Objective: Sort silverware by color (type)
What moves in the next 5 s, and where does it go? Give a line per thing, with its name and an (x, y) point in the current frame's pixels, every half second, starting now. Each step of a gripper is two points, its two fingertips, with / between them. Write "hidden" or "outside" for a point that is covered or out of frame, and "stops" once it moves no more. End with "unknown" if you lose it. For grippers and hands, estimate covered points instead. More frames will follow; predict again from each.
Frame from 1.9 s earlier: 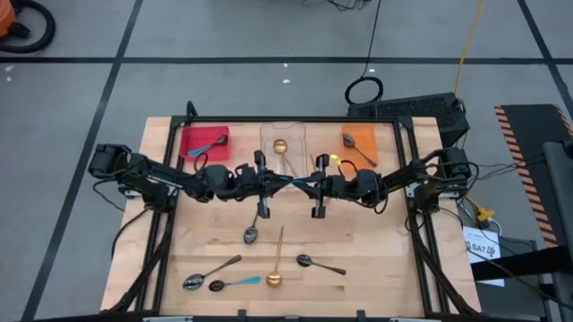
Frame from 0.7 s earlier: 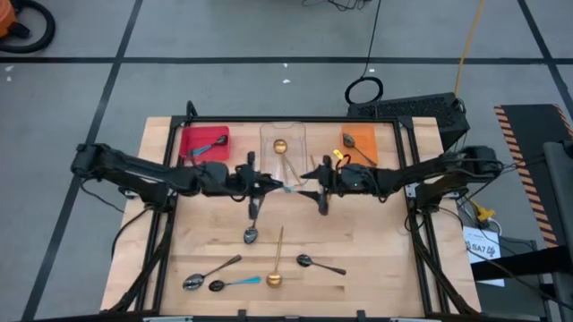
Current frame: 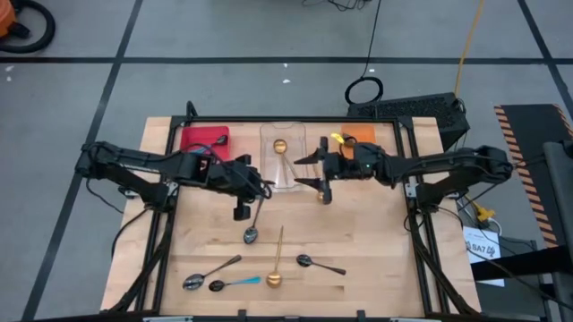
black spoon with blue handle: (261, 182) (263, 182) (263, 182) (264, 182) (265, 182) (266, 183) (272, 194) (278, 180) (288, 169) (297, 157) (300, 151)
robot's left gripper: (266, 192)/(266, 192) (266, 189)/(266, 189) (266, 187)/(267, 187) (267, 184)/(267, 187) (267, 183)/(267, 187) (267, 184)/(267, 188) (263, 181)/(263, 185) (248, 160)/(249, 164) (271, 173)/(272, 177) (289, 162)/(291, 166) (294, 156)/(296, 160)
robot's right gripper: (294, 179)/(294, 163) (273, 182)/(271, 166) (271, 176)/(270, 171) (270, 171)/(270, 171) (270, 172)/(270, 172) (270, 172)/(270, 172) (271, 178)/(271, 178) (281, 156)/(281, 156) (306, 151)/(306, 151) (317, 143)/(317, 143) (320, 137)/(320, 136)

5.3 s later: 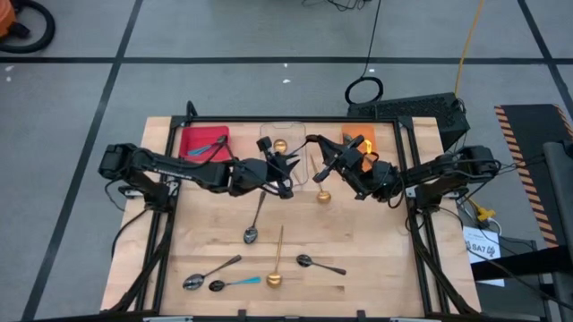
robot's left gripper: (299, 154)/(300, 158) (298, 146)/(299, 150) (297, 143)/(299, 146) (296, 145)/(298, 149) (296, 144)/(296, 144) (295, 142)/(298, 148) (297, 141)/(303, 151) (299, 141)/(304, 152) (299, 138)/(305, 149) (301, 142)/(302, 143) (300, 142)/(300, 142)

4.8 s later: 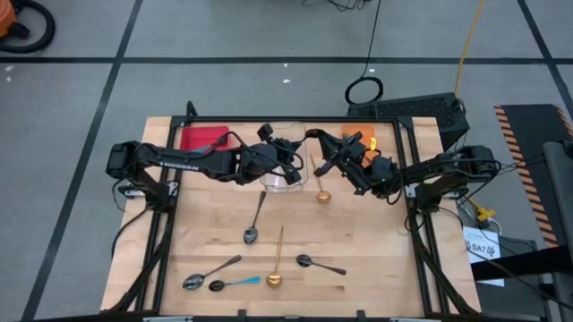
black spoon with blue handle: (300, 142) (289, 136) (271, 131) (229, 131) (199, 129) (197, 130) (197, 138) (201, 145) stops
robot's left gripper: (300, 142)/(301, 142) (299, 142)/(300, 142) (267, 136)/(267, 137) (225, 136)/(225, 136) (199, 129)/(199, 129) (197, 134)/(197, 134) (197, 149)/(198, 149) (201, 146)/(201, 146) (203, 147)/(203, 147) stops
robot's right gripper: (318, 133)/(319, 132) (312, 137)/(319, 131) (311, 139)/(319, 133) (313, 123)/(320, 118) (312, 117)/(317, 112) (317, 110)/(321, 105) (324, 102)/(329, 97) (329, 97)/(334, 92) (332, 92)/(337, 87) (342, 85)/(348, 82) (343, 75)/(349, 75)

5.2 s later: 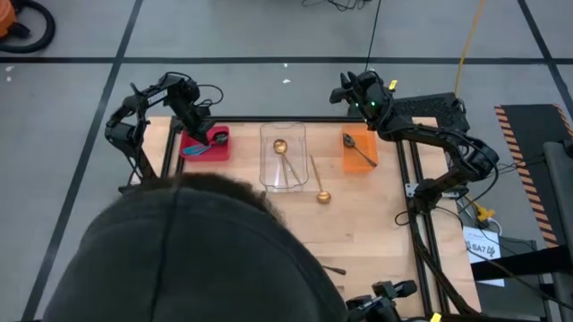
robot's left gripper: (208, 146)/(208, 146) (207, 146)/(208, 146) (208, 146)/(209, 145) (209, 145)/(210, 144) (207, 142)/(209, 142) (202, 138)/(203, 138) (193, 145)/(194, 146) (203, 145)/(203, 147) (206, 139)/(206, 141) (205, 141)/(205, 144) (205, 142)/(205, 147)

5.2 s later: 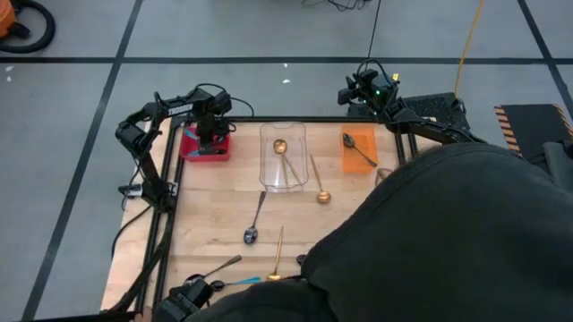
robot's left gripper: (204, 143)/(204, 148) (205, 143)/(205, 148) (204, 143)/(205, 148) (205, 145)/(206, 150) (204, 148)/(204, 152) (202, 149)/(202, 149) (194, 155)/(195, 155) (200, 145)/(200, 145) stops

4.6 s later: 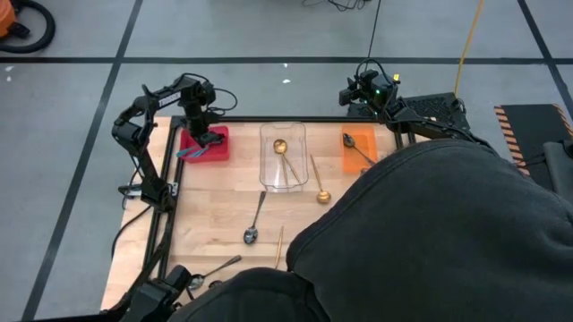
robot's left gripper: (202, 148)/(203, 149) (203, 146)/(203, 147) (202, 145)/(203, 146) (201, 145)/(202, 146) (227, 117)/(228, 118) (255, 97)/(255, 99) (276, 135)/(276, 137) (284, 158)/(284, 160) (275, 181)/(274, 183) (268, 199)/(268, 201) (258, 219)/(258, 222)
robot's right gripper: (348, 78)/(353, 76) (348, 78)/(353, 76) (348, 78)/(353, 76) (348, 78)/(353, 76) (337, 83)/(342, 81) (330, 100)/(334, 97) (329, 157)/(331, 152) (334, 206)/(335, 200) (332, 245)/(332, 239) (325, 266)/(325, 261) (318, 270)/(319, 267)

